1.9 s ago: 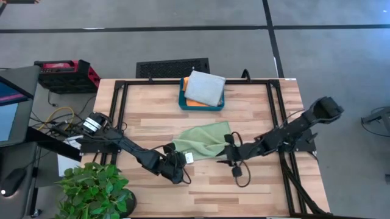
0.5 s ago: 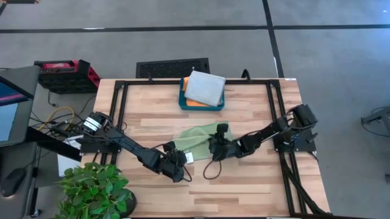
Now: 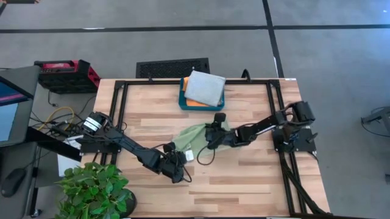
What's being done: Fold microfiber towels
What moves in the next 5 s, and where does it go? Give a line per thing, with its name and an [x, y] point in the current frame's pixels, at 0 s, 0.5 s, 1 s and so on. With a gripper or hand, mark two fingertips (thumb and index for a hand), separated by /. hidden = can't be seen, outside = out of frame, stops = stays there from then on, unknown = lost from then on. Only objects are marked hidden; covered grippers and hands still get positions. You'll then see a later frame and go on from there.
robot's left gripper: [182, 158]/[184, 165] [182, 158]/[184, 165] [180, 157]/[182, 164] [178, 155]/[179, 160] [177, 157]/[177, 157] [185, 154]/[185, 154] [184, 151]/[184, 151] [183, 151]/[183, 151] [183, 151]/[183, 151] [184, 146]/[184, 146] [185, 142]/[185, 142]
robot's right gripper: [205, 126]/[206, 124] [203, 127]/[204, 125] [203, 135]/[204, 128] [209, 150]/[209, 142] [214, 159]/[214, 153] [209, 157]/[209, 151] [209, 151]/[209, 146] [207, 151]/[207, 145] [206, 155]/[206, 145] stops

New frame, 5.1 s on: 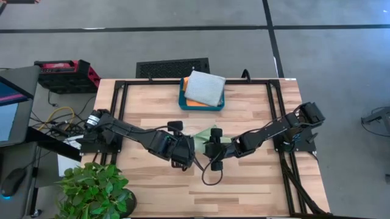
green microfiber towel: [207, 141] [206, 140] [206, 141] [207, 138] [211, 118] [214, 135] [212, 149] [209, 155] [208, 156] [214, 156] [221, 156]
robot's left gripper: [185, 141]/[185, 141] [185, 143]/[185, 143] [181, 140]/[181, 140] [175, 138]/[175, 138] [178, 120]/[178, 120] [179, 138]/[179, 138] [181, 162]/[181, 162] [178, 171]/[178, 171] [176, 171]/[176, 171] [182, 167]/[182, 167] [204, 151]/[204, 151]
robot's right gripper: [204, 154]/[203, 144] [207, 149]/[207, 139] [211, 149]/[212, 141] [218, 138]/[218, 138] [225, 112]/[225, 112] [227, 136]/[227, 136] [230, 158]/[230, 157] [230, 165]/[230, 163] [232, 166]/[231, 159] [235, 166]/[234, 158] [238, 161]/[237, 153]

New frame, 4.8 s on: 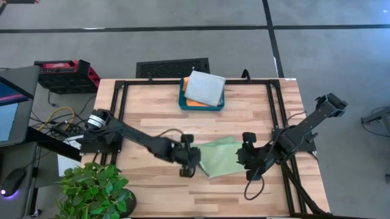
robot's left gripper: [195, 157]/[195, 157] [214, 148]/[214, 148] [230, 149]/[230, 149] [235, 153]/[234, 153] [238, 151]/[236, 157] [242, 155]/[239, 162] [234, 155]/[231, 162] [212, 149]/[209, 156] [211, 147]/[209, 154] [212, 142]/[211, 149] [215, 161]/[213, 169]
robot's right gripper: [237, 162]/[236, 153] [238, 161]/[237, 153] [240, 160]/[239, 152] [240, 160]/[240, 152] [241, 160]/[240, 152] [241, 160]/[240, 152] [241, 160]/[240, 152] [242, 159]/[241, 151] [242, 159]/[241, 152] [242, 159]/[241, 152] [250, 174]/[248, 167]

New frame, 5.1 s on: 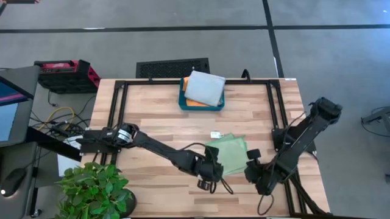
green microfiber towel: [227, 155] [227, 155] [226, 155] [226, 155] [226, 155] [224, 154] [223, 153] [221, 151] [220, 149] [220, 144] [214, 132]
robot's left gripper: [217, 164]/[215, 172] [220, 171]/[219, 179] [222, 171]/[220, 178] [221, 170]/[219, 178] [221, 170]/[219, 178] [221, 172]/[220, 179] [221, 169]/[220, 176] [217, 165]/[217, 172] [212, 164]/[212, 171] [209, 160]/[209, 160] [201, 146]/[201, 146]
robot's right gripper: [248, 175]/[246, 168] [245, 171]/[243, 165] [249, 176]/[247, 169] [251, 177]/[249, 167] [246, 171]/[244, 161] [245, 168]/[243, 159] [241, 163]/[241, 163] [239, 161]/[239, 160] [236, 159]/[236, 158] [234, 158]/[234, 157] [228, 142]/[228, 142]

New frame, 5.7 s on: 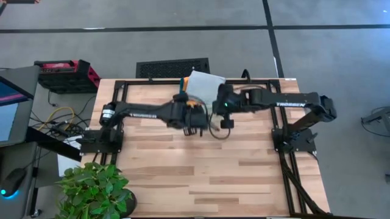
green microfiber towel: [207, 115] [202, 96] [199, 93] [202, 89] stops
hand on the right: outside outside [233, 218]/[243, 214] [233, 217]/[244, 210] [232, 217]/[245, 206] [231, 217]/[249, 206] outside outside outside outside outside
robot's left gripper: [188, 111]/[188, 111] [188, 90]/[188, 90] [187, 80]/[187, 80] [189, 80]/[189, 81] [187, 75]/[188, 80] [183, 70]/[185, 76] [180, 88]/[181, 88] [167, 107]/[167, 107] [160, 118]/[160, 118] [153, 120]/[153, 120] [152, 122]/[152, 122]
robot's right gripper: [217, 109]/[217, 108] [217, 89]/[217, 89] [215, 82]/[215, 82] [216, 80]/[216, 79] [216, 82]/[217, 77] [219, 77]/[221, 68] [232, 83]/[233, 82] [251, 112]/[251, 112] [250, 126]/[250, 126] [244, 130]/[244, 130] [244, 133]/[243, 132]

